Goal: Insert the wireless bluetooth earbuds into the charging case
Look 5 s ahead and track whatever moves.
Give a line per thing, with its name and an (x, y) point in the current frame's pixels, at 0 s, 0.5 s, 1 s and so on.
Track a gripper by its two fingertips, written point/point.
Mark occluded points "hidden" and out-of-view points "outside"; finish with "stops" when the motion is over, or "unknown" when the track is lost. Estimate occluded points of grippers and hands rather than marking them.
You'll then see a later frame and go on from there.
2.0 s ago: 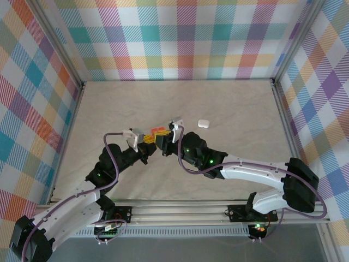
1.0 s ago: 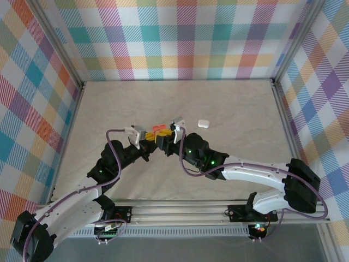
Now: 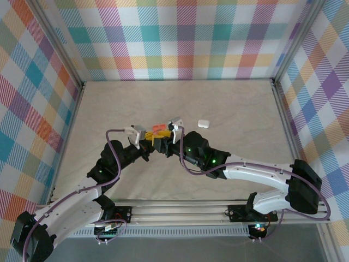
orange earbud charging case: (159, 129) (159, 128) (159, 128) (159, 130) (158, 130) (158, 131) (159, 134) (162, 137) (164, 139) stops
robot's left gripper: (157, 134)/(158, 136) (157, 133)/(158, 134) (157, 132)/(158, 134) (157, 135)/(159, 136) (156, 135)/(157, 137) (155, 136)/(157, 137) (156, 139)/(158, 140) (161, 142)/(162, 144) (163, 143)/(164, 145) stops
robot's right gripper: (152, 138)/(158, 134) (153, 138)/(160, 135) (154, 137)/(162, 135) (155, 137)/(162, 137) (156, 137)/(165, 137) (159, 138)/(168, 138) (168, 136)/(174, 135) (162, 142)/(167, 139) (163, 145)/(167, 141) (161, 147)/(165, 143) (163, 147)/(166, 144)

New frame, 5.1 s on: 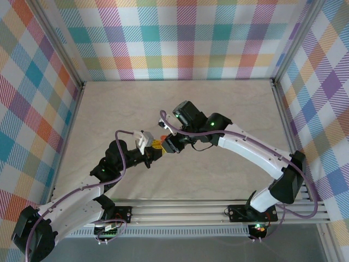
orange earbud charging case: (166, 140) (166, 140) (166, 140) (165, 140) (162, 136) (159, 133) (159, 134) (158, 133) stops
robot's left gripper: (164, 145)/(165, 146) (164, 145)/(165, 146) (163, 144)/(165, 146) (163, 142)/(164, 143) (160, 139)/(162, 141) (157, 137)/(159, 138) (157, 137)/(159, 139) (156, 137)/(158, 139) (155, 137)/(157, 138) stops
robot's right gripper: (163, 147)/(166, 144) (163, 145)/(164, 144) (167, 140)/(167, 140) (163, 136)/(163, 136) (161, 135)/(161, 135) (160, 134)/(160, 134) (158, 132)/(158, 132) (155, 136)/(155, 136) (154, 136)/(155, 136) (156, 136)/(160, 137) (160, 136)/(163, 137)

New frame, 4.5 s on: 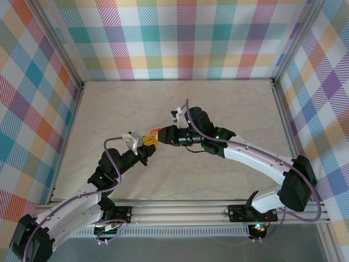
orange earbud charging case: (156, 133) (156, 133) (156, 132) (155, 132) (155, 133) (155, 133) (155, 133) (161, 137) (169, 141) (171, 141) (170, 135)
robot's left gripper: (155, 138)/(157, 140) (153, 137)/(155, 139) (153, 137)/(155, 139) (154, 138)/(155, 139) (153, 138)/(155, 140) (153, 138)/(155, 139) (153, 138)/(155, 140) (160, 144)/(161, 146) (166, 144)/(167, 146) (168, 141)/(169, 143) (166, 139)/(167, 140)
robot's right gripper: (156, 136)/(160, 137) (160, 136)/(163, 137) (151, 138)/(151, 138) (149, 141)/(149, 141) (151, 142)/(151, 141) (155, 138)/(155, 138) (155, 138)/(155, 137) (171, 121)/(178, 120) (167, 135)/(172, 135) (167, 134)/(172, 134) (180, 133)/(188, 130)

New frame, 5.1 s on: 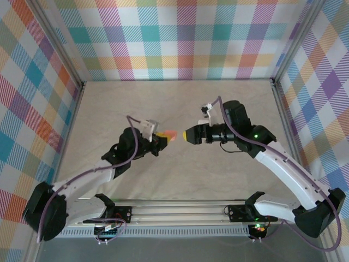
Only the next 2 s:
orange earbud charging case: (170, 134) (174, 135) (178, 136) stops
robot's left gripper: (167, 137)/(168, 137) (178, 139)/(179, 140) (171, 136)/(184, 138) (147, 118)/(165, 124) (110, 139)/(129, 139)
robot's right gripper: (184, 134)/(194, 132) (213, 140)/(232, 141) (232, 137)/(253, 139) (236, 137)/(255, 138) (232, 130)/(250, 130)

